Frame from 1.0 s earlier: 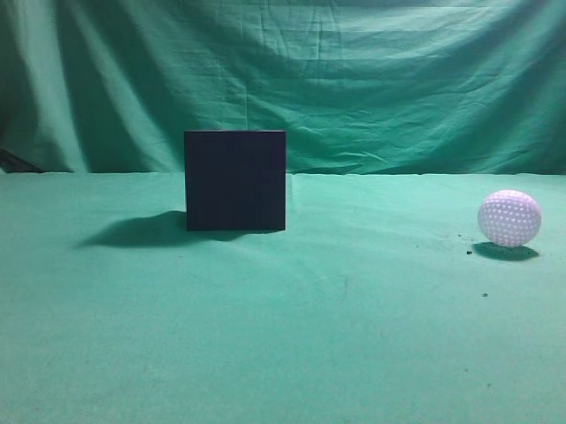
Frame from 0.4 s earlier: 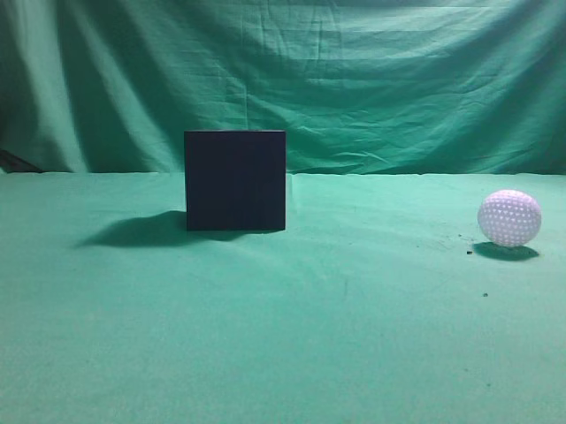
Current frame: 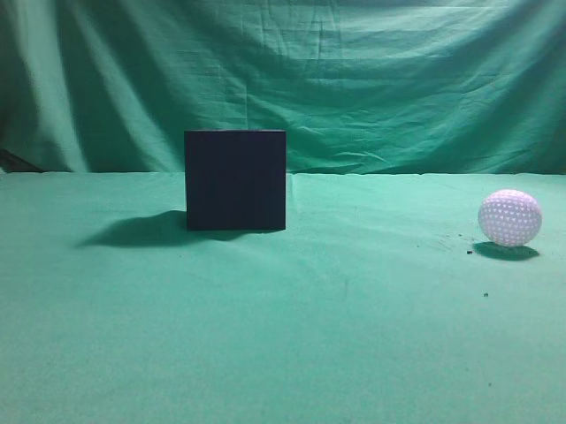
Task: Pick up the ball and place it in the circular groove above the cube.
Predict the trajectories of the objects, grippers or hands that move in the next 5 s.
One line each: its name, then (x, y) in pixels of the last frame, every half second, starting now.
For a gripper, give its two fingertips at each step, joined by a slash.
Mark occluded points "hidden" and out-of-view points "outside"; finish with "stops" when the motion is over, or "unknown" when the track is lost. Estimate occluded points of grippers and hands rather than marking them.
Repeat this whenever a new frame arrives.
white dimpled ball: (509, 218) (509, 218) (509, 218) (509, 218) (510, 218) (498, 191) (275, 18) (234, 102) (238, 125) (237, 130) (237, 130)
robot's right gripper: outside outside outside (510, 144)/(544, 145) (466, 228)/(514, 220) (470, 208)/(498, 204) (247, 26)/(277, 33) (206, 113)/(235, 116) (187, 98)/(237, 104) outside outside

